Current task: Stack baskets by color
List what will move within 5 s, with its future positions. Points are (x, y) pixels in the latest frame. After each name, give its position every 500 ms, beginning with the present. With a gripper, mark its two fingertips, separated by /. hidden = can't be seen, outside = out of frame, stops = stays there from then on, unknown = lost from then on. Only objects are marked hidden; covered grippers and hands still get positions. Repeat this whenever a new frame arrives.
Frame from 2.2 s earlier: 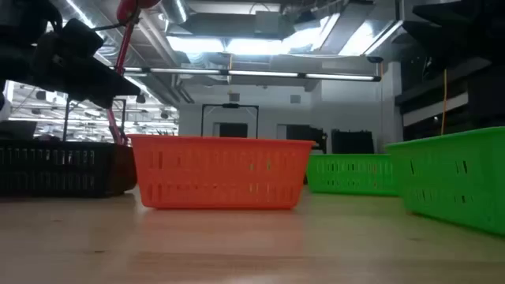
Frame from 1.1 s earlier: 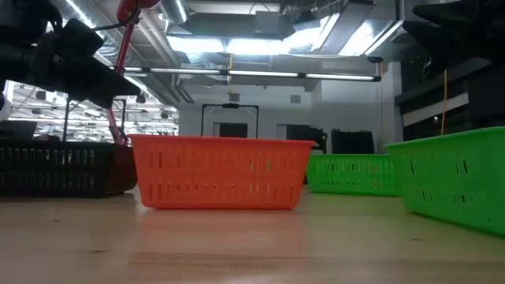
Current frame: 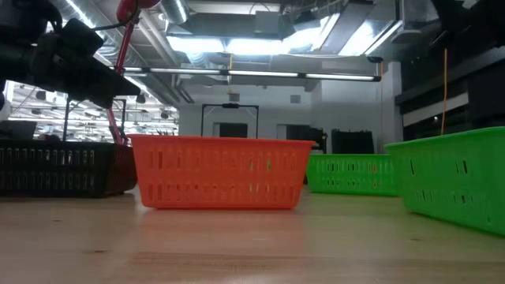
robot's left gripper: (140, 90)/(140, 90) (144, 70)/(144, 70) (147, 75)/(147, 75) stops
robot's right gripper: outside outside (434, 18)/(427, 33) (503, 124)/(494, 129) outside outside/(503, 160) outside/(497, 171) outside outside (467, 127)/(467, 127) (343, 99)/(343, 99)

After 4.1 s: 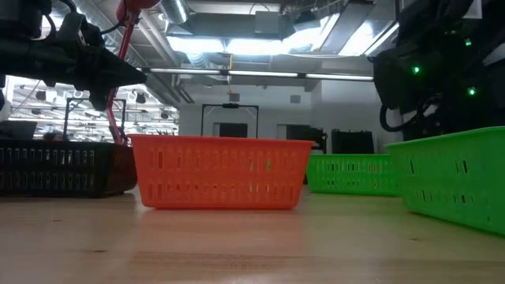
robot's right gripper: outside (440, 115)/(440, 115) (324, 100)/(324, 100) (318, 139)/(318, 139) (320, 145)/(320, 145) (326, 147)/(325, 143) (309, 139)/(309, 135) (286, 132)/(287, 129) (289, 145)/(290, 142) (286, 140)/(288, 138) (308, 142)/(309, 143)

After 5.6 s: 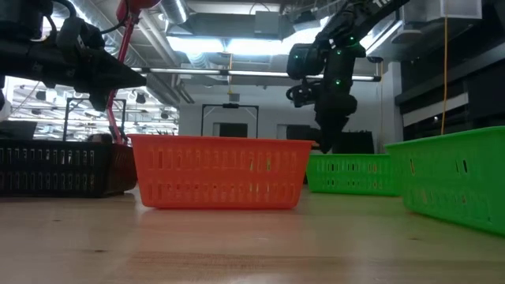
robot's left gripper: (146, 81)/(146, 81) (146, 81)/(146, 81) (146, 81)/(146, 81) (146, 81)/(146, 81) (145, 84)/(145, 84) (145, 84)/(145, 84) (146, 84)/(146, 84) (146, 84)/(146, 84) (145, 78)/(145, 78) (164, 67)/(164, 67) (230, 59)/(231, 58)
robot's right gripper: (327, 152)/(326, 152) (319, 158)/(317, 158) (313, 171)/(312, 168) (319, 172)/(318, 169) (349, 126)/(347, 126) (377, 62)/(373, 67) (416, 23)/(406, 33) (436, 2)/(423, 16) (469, 20)/(448, 32) (474, 45)/(453, 50) (479, 77)/(462, 78)

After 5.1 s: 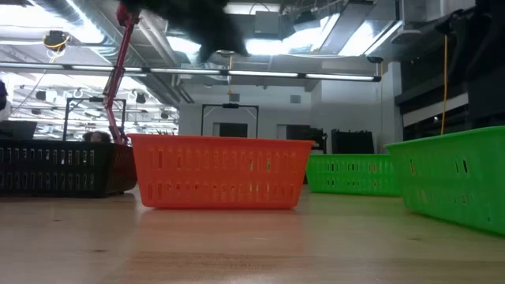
green plastic basket: (359, 174) (359, 174) (359, 174) (358, 169) (361, 172) (360, 171) (322, 155) (274, 136) (252, 136) hidden hidden
robot's left gripper: (254, 51)/(254, 49) (343, 81)/(346, 79) (344, 134)/(346, 134) (339, 153)/(341, 154) (337, 161)/(339, 163) (332, 162)/(332, 162) (268, 94)/(268, 94) (242, 108)/(242, 108) (240, 132)/(240, 132) (241, 132)/(241, 133) (245, 131)/(246, 131)
robot's right gripper: (479, 79)/(461, 80) (484, 75)/(466, 79) outside outside outside outside outside outside (483, 46)/(467, 55) (482, 36)/(466, 47) (484, 36)/(467, 48)

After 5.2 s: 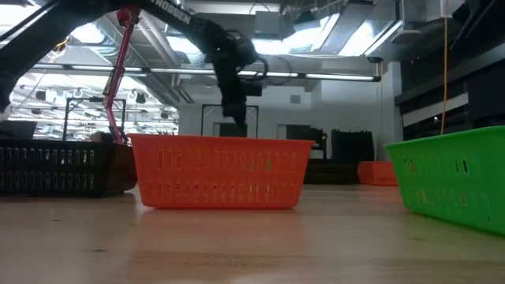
robot's left gripper: (244, 127)/(244, 128) (256, 133)/(256, 133) (250, 141)/(250, 141) (255, 131)/(255, 131) (264, 144)/(264, 144) (258, 167)/(258, 167) (264, 162)/(264, 162) (218, 126)/(218, 126) (309, 140)/(309, 140) (247, 94)/(247, 94) (217, 181)/(217, 181)
robot's right gripper: (484, 37)/(467, 48) (487, 37)/(469, 48) (489, 35)/(471, 47) (489, 34)/(470, 46) (498, 34)/(478, 47) (499, 29)/(477, 43) (499, 22)/(477, 39) (496, 11)/(475, 30) (500, 1)/(476, 22) outside/(480, 25) outside/(480, 26)

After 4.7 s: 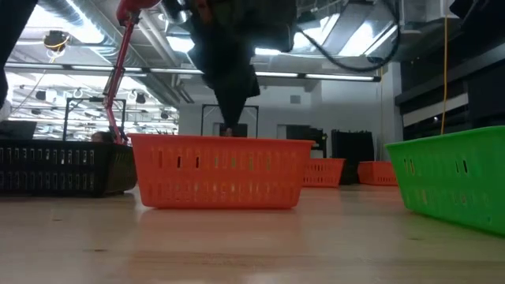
orange plastic basket: (221, 172) (210, 170) (203, 170) stops
green plastic basket: (466, 180) (466, 180) (466, 180) (466, 180) (466, 180) (466, 180) (443, 178) (361, 174) (336, 174) stops
robot's left gripper: (235, 123)/(235, 123) (221, 195)/(221, 195) (208, 176)/(208, 176) (228, 99)/(228, 99) (224, 72)/(224, 72) (192, 73)/(192, 73) (184, 76)/(184, 76) (187, 78)/(187, 78) (233, 67)/(233, 67) (324, 102)/(325, 101) (331, 139)/(333, 138)
robot's right gripper: outside/(480, 25) outside/(480, 26) outside/(480, 26) (492, 9)/(469, 26) outside outside (460, 200)/(446, 199) (311, 166)/(310, 162) (326, 113)/(322, 115) outside/(430, 8) outside/(467, 7)

